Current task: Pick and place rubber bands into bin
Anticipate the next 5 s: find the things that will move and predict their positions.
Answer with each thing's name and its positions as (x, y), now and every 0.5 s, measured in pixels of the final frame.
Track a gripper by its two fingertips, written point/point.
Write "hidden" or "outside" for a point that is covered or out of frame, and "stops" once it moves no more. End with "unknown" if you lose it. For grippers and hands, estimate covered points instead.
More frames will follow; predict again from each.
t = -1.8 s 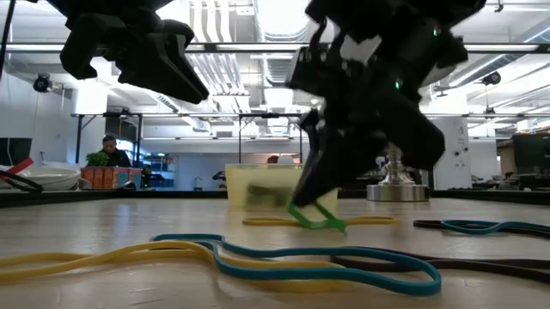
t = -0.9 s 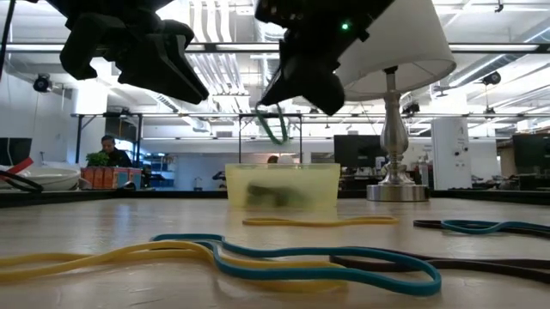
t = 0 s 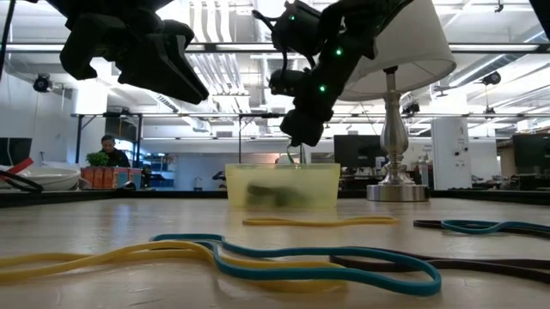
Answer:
green rubber band: (297, 160) (290, 192) stops
teal rubber band: (498, 227) (498, 227) (498, 227) (498, 227) (498, 227) (498, 227) (498, 227) (481, 214) (453, 192) (424, 169) (383, 156)
robot's left gripper: (205, 95)/(200, 98) (205, 95)/(200, 98) (205, 95)/(200, 98) (213, 85)/(208, 87) stops
robot's right gripper: (294, 145)/(294, 145) (295, 153)/(296, 151) (291, 151)/(293, 145) (338, 136)/(333, 133) (460, 152)/(445, 150) (524, 179)/(501, 177) (519, 219)/(504, 214) (525, 231)/(513, 227) (524, 224)/(524, 224) (422, 122)/(422, 122) (351, 62)/(351, 62)

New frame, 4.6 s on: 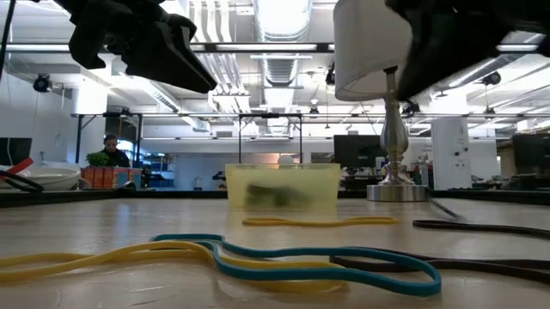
teal rubber band: (418, 165) (375, 154) (331, 144) (302, 139) (294, 145) (287, 161) (283, 182) (282, 191) stops
robot's left gripper: (213, 85)/(209, 87) (213, 85)/(209, 87) (213, 85)/(209, 87) (213, 85)/(209, 87) (213, 86)/(209, 88) (213, 86)/(208, 88) (213, 86)/(208, 88) (213, 86)/(208, 88) (211, 96)/(204, 97) (245, 161)/(235, 165) (258, 199)/(247, 203)
robot's right gripper: (399, 101)/(399, 101) (345, 68)/(345, 68) (312, 88)/(312, 88) (298, 104)/(298, 104) (294, 113)/(294, 113) (290, 133)/(290, 133) (289, 145)/(290, 143) (333, 135)/(330, 135) (395, 130)/(388, 130) (398, 62)/(394, 59) (438, 45)/(434, 43)

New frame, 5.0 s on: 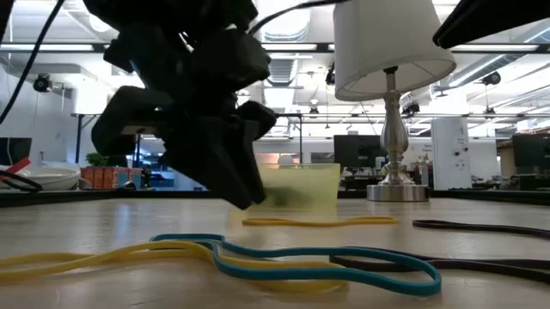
yellow rubber band: (320, 221) (314, 221) (308, 220) (302, 219) (292, 219) (283, 220) (283, 220) (283, 214) (286, 183) (288, 152) (281, 140)
robot's left gripper: (258, 199)/(247, 203) (250, 216)/(240, 218) (240, 220)/(236, 222) (217, 227)/(217, 227) (209, 215)/(209, 215) (225, 210)/(217, 213) (257, 204)/(248, 208) (258, 225)/(253, 227) (252, 212)/(252, 212) (278, 140)/(278, 140) (281, 117)/(281, 117)

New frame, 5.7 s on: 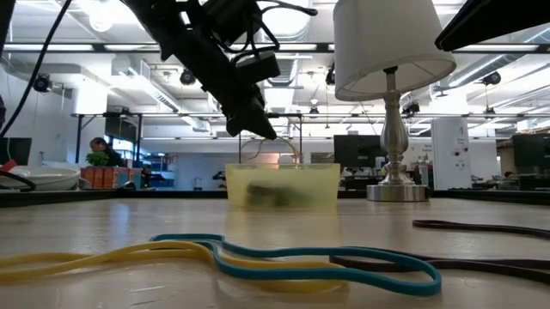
yellow rubber band: (272, 152) (273, 152) (277, 179) (278, 186) stops
yellow rubber band: hidden hidden hidden hidden hidden hidden hidden hidden hidden (529, 201) (449, 135)
robot's left gripper: (271, 136)/(271, 136) (270, 136)/(270, 136) (270, 142)/(270, 142) (270, 138)/(271, 143) (251, 97)/(249, 101) (223, 93)/(218, 97) stops
robot's right gripper: (441, 47)/(437, 46) (441, 47)/(437, 46) (441, 47)/(437, 46) (443, 55)/(439, 55) (508, 126)/(497, 128) outside outside outside outside outside (434, 109)/(434, 109)

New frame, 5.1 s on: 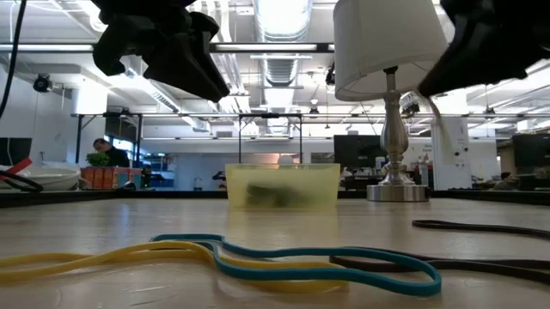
yellow rubber band: (429, 118) (371, 101) (315, 116) (297, 150) (294, 169) (290, 185) stops
robot's right gripper: (421, 95)/(421, 94) (373, 77)/(373, 77) (318, 92)/(318, 92) (299, 136)/(299, 135) (296, 140)/(296, 139) (293, 144)/(295, 139) (327, 114)/(325, 110) (441, 156)/(431, 157) outside/(539, 207) (494, 207)/(484, 206) (498, 210)/(474, 210)

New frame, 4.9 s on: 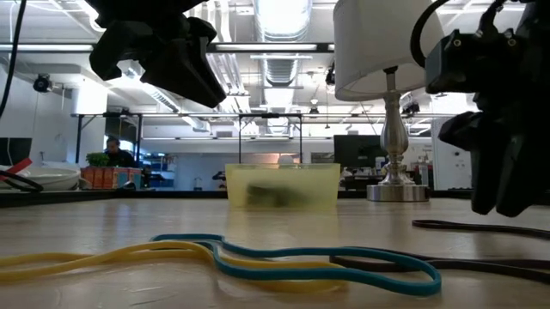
dark brown rubber band: (483, 227) (483, 227) (481, 227) (480, 227) (427, 185) (340, 91) (308, 102) (305, 134) (305, 154) (296, 182) (294, 188)
robot's left gripper: (222, 98)/(216, 102) (221, 100)/(215, 103) (219, 103)/(213, 107) (219, 103)/(213, 107) (219, 103)/(213, 107) (219, 103)/(213, 107) (219, 103)/(213, 107) (218, 104)/(213, 107) (218, 104)/(213, 108) (217, 106)/(211, 110) (216, 108)/(210, 112)
robot's right gripper: (503, 216)/(482, 214) (509, 258)/(478, 249) (496, 256)/(484, 250) (463, 235)/(463, 235) (393, 161)/(393, 161) (334, 70)/(334, 70) (307, 72)/(307, 72) (304, 108)/(304, 108) (302, 132)/(302, 132) (305, 152)/(305, 152) (297, 151)/(298, 147)

